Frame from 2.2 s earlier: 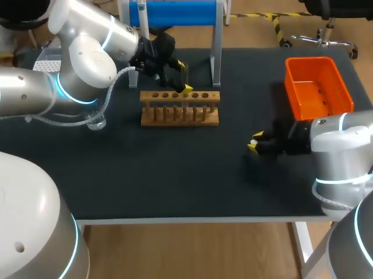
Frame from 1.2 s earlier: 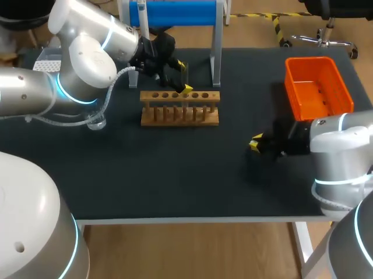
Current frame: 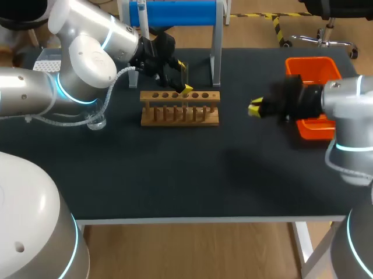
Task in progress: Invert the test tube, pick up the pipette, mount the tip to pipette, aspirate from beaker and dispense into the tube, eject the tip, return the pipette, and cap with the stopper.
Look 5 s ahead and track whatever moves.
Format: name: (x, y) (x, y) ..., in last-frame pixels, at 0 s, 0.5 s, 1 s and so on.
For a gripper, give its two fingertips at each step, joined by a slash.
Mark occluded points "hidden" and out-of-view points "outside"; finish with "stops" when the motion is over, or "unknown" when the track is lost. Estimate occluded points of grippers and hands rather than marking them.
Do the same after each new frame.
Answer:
small white stopper: (252, 111) (250, 83) (245, 70) (239, 67) (235, 67) (224, 64) (210, 60) (196, 56) (191, 56) (187, 56) (185, 58)
robot's right gripper: (248, 111)/(249, 108) (249, 82)/(249, 77) (236, 68)/(235, 63) (235, 67)/(234, 63) (235, 67)/(234, 63) (218, 69)/(217, 65) (202, 62)/(201, 58) (194, 57)/(193, 54) (187, 57)/(186, 53) (183, 57)/(182, 54) (180, 59)/(179, 55)

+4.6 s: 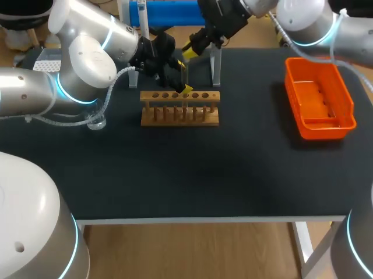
robot's right gripper: (182, 57)/(182, 54) (179, 59)/(179, 55) (180, 62)/(180, 59) (181, 65)/(180, 62) (181, 66)/(181, 63) (183, 69)/(182, 66) (186, 76)/(183, 62) (188, 76)/(185, 58) (190, 70)/(186, 52) (195, 69)/(191, 50) (195, 62)/(190, 46)

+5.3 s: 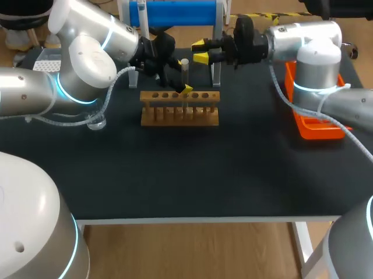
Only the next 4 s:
robot's right gripper: (191, 57)/(189, 49) (185, 53)/(185, 53) (182, 54)/(182, 54) (181, 58)/(181, 58) (180, 61)/(180, 61) (180, 62)/(180, 62) (181, 56)/(181, 56) (188, 48)/(187, 44) (210, 58)/(204, 38)

